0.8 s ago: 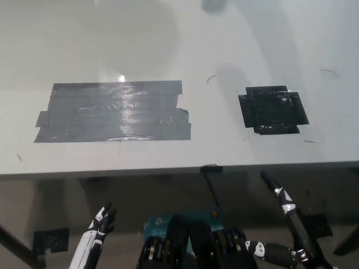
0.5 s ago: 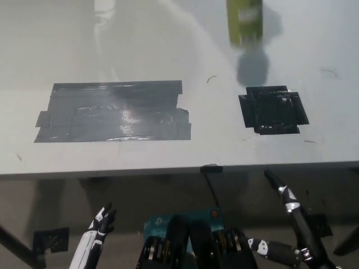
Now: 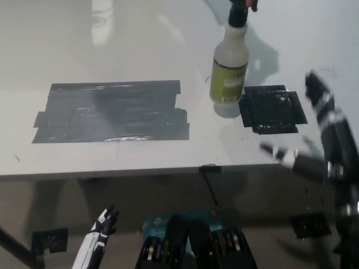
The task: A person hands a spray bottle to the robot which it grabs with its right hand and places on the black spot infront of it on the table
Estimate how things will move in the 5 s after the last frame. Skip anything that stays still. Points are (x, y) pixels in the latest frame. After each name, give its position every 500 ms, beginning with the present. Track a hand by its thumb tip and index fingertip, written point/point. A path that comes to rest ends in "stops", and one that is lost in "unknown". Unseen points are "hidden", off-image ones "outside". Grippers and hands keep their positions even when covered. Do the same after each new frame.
spray bottle with green label: (231, 58) (228, 53) (226, 48) (225, 43) (226, 38) (238, 26) (266, 26) (280, 56) (275, 71) (274, 75) (266, 79)
left robot hand: (118, 212)/(113, 205) (119, 211)/(114, 204) (120, 210)/(115, 203) (120, 209)/(115, 202) (119, 207)/(115, 200) (119, 203)/(114, 196) (117, 201)/(113, 195) (116, 200)/(112, 194) stops
right robot hand: (260, 146)/(311, 72) (246, 81)/(287, 23) (220, 71)/(258, 22) (200, 64)/(235, 25) (198, 61)/(232, 36) (209, 43)/(245, 26) (236, 38)/(274, 27) (253, 64)/(287, 59) (247, 80)/(281, 75) (248, 82)/(282, 77) (237, 93)/(277, 70)

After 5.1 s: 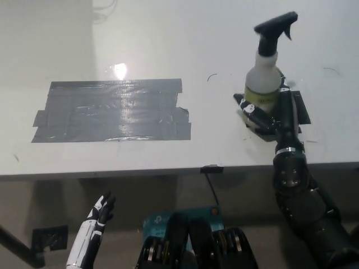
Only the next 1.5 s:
left robot hand: (114, 197)/(110, 192) (114, 193)/(109, 187) (113, 192)/(108, 186) (113, 189)/(108, 184)
right robot hand: (234, 95)/(276, 68) (232, 115)/(275, 89) (252, 127)/(289, 89) (275, 151)/(306, 101)

